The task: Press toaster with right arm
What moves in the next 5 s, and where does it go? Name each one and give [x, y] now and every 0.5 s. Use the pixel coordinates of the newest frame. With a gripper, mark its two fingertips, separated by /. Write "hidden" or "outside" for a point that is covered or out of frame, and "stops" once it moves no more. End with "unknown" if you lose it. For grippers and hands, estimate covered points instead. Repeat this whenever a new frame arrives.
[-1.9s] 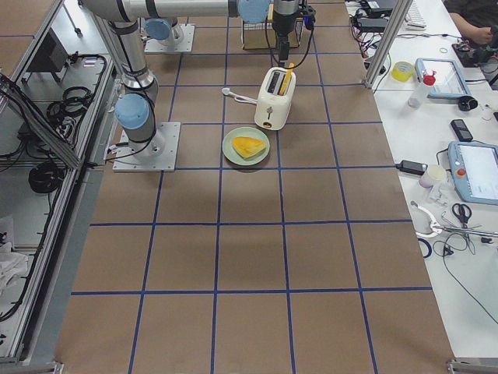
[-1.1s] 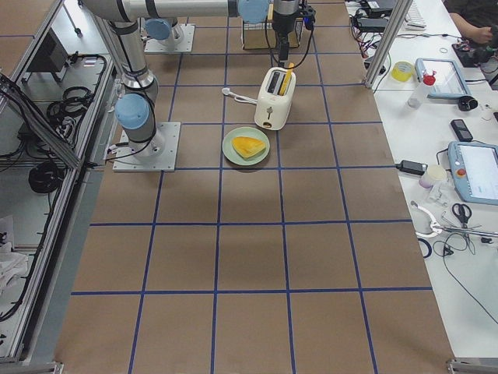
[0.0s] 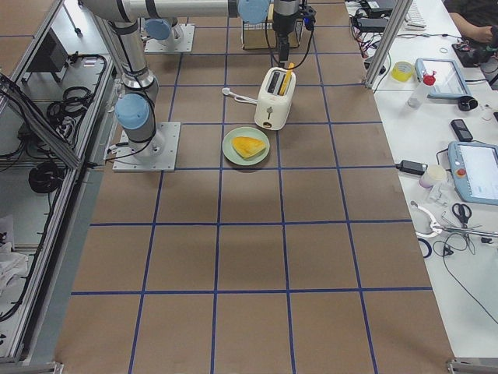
robot's right gripper: [279, 52]/[281, 67] [280, 54]/[282, 69] [281, 68]/[285, 84] [278, 82]/[279, 92] [274, 94]/[275, 97] [270, 101]/[270, 101] [269, 102]/[269, 102] [270, 104]/[270, 104] [270, 107]/[270, 107] stops

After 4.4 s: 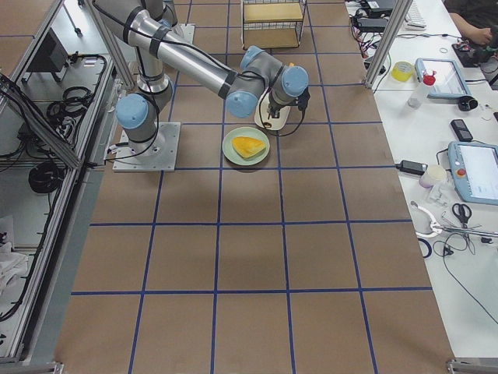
robot's right gripper: [271, 106]/[271, 106] [272, 108]/[272, 108] [270, 110]/[270, 110] [269, 110]/[269, 111] [266, 112]/[266, 112] [267, 115]/[267, 115] [267, 117]/[267, 117] [267, 119]/[267, 119] [269, 116]/[269, 116] [269, 106]/[269, 106] [272, 90]/[272, 90]

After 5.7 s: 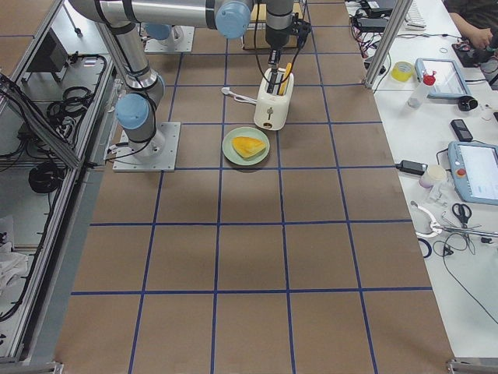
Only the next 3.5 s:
robot's right gripper: [276, 68]/[275, 71] [278, 57]/[275, 69] [281, 48]/[278, 63] [282, 45]/[282, 61] [282, 48]/[281, 63] stops

